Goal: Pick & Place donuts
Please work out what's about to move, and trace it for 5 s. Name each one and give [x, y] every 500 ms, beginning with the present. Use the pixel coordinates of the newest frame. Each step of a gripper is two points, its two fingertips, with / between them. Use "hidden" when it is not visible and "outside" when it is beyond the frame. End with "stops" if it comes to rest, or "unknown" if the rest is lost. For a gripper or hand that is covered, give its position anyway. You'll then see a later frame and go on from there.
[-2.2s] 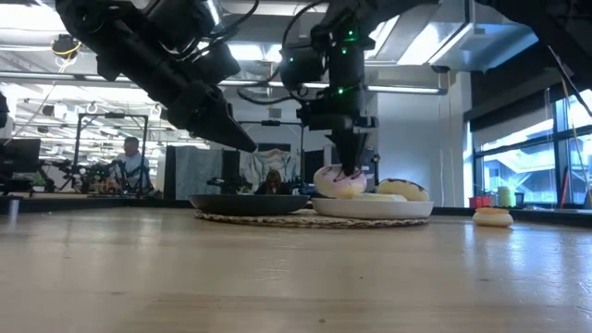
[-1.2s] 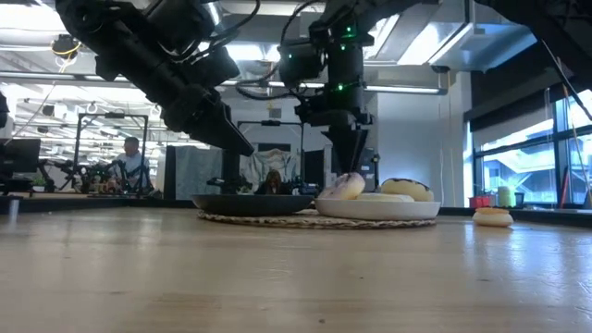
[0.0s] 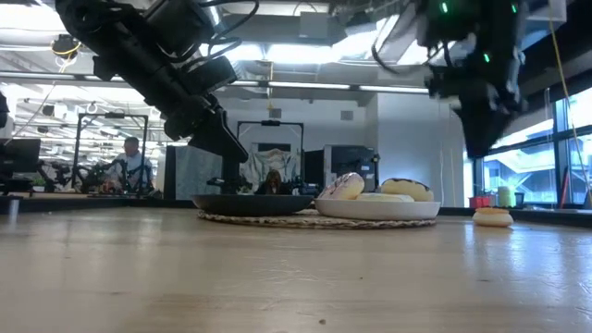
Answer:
small orange-topped donut: [493, 217] [493, 217] [493, 217] [498, 217] [413, 142] [319, 84] [290, 107] [285, 103] [284, 102] [275, 121] [267, 140]
robot's left gripper: [247, 158]/[246, 161] [247, 157]/[246, 160] [247, 157]/[246, 160] [247, 157]/[246, 160] [259, 142]/[262, 141] [281, 97]/[286, 92] [277, 101]/[284, 95] [273, 103]/[281, 97] [277, 101]/[281, 97] [279, 99]/[279, 98] [267, 130]/[268, 129]
robot's right gripper: [473, 158]/[482, 158] [490, 198]/[501, 195] [495, 217]/[506, 214] [500, 215]/[500, 215] [415, 142]/[415, 143] [323, 84]/[323, 84] [292, 105]/[293, 105] [287, 98]/[288, 98] [286, 96]/[287, 96] [293, 91]/[298, 91] [369, 79]/[378, 82]

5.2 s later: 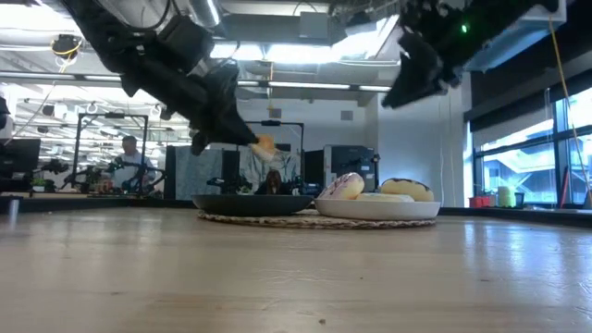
small orange-topped donut: [264, 148] [261, 166] [258, 183] [257, 184] [259, 184] [257, 187] [256, 189] [256, 189] [254, 189] stops
robot's left gripper: [257, 144]/[258, 144] [252, 173]/[252, 173] [253, 181]/[254, 180] [249, 186]/[251, 183] [247, 188]/[252, 182] [242, 180]/[249, 173] [267, 157]/[273, 153] [281, 183]/[288, 182] [266, 188]/[272, 189] [262, 182]/[268, 183] [264, 163]/[269, 163]
robot's right gripper: [384, 104]/[392, 106] [387, 117]/[396, 118] [388, 118]/[396, 118] [388, 118]/[396, 118] [389, 119]/[397, 119] [390, 120]/[398, 120] [389, 120]/[397, 120] [390, 120]/[398, 120] [390, 120]/[398, 120] [392, 122]/[399, 122] [399, 129]/[406, 127]

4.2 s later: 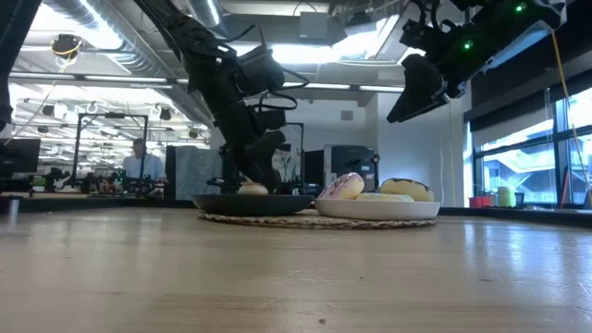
robot's left gripper: [265, 188]/[271, 189] [260, 183]/[266, 184] [270, 138]/[275, 135] [215, 103]/[215, 96] [184, 96]/[182, 88] [175, 84]/[173, 75] [170, 85]/[169, 77] [171, 89]/[170, 81] [170, 94]/[169, 86] stops
robot's right gripper: [390, 120]/[398, 120] [392, 122]/[400, 122] [413, 136]/[419, 133] [443, 116]/[442, 120] [479, 71]/[466, 85] [495, 68]/[476, 83] [516, 57]/[494, 73] [513, 60]/[491, 77] [511, 56]/[489, 74] [509, 51]/[486, 67] [508, 53]/[486, 65]

